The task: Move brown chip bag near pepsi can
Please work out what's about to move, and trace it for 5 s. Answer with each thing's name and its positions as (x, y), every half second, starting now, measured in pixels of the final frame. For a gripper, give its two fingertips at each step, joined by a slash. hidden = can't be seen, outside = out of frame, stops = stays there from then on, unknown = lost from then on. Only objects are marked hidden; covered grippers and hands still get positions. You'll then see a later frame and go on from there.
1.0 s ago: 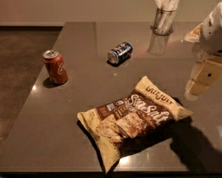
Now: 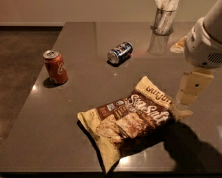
brown chip bag: (131, 119) (131, 119) (131, 119) (131, 117) (131, 113) (138, 96) (145, 79) (149, 65) (147, 58) stops
robot gripper: (181, 107)/(171, 50) (172, 119)/(156, 63) (167, 127)/(146, 74) (160, 124)/(147, 87) (155, 114)/(150, 99) (159, 95)/(155, 83) (164, 76)/(161, 67) (166, 61)/(164, 54) (163, 55)/(161, 48) (162, 55)/(161, 48) (160, 58)/(159, 45)

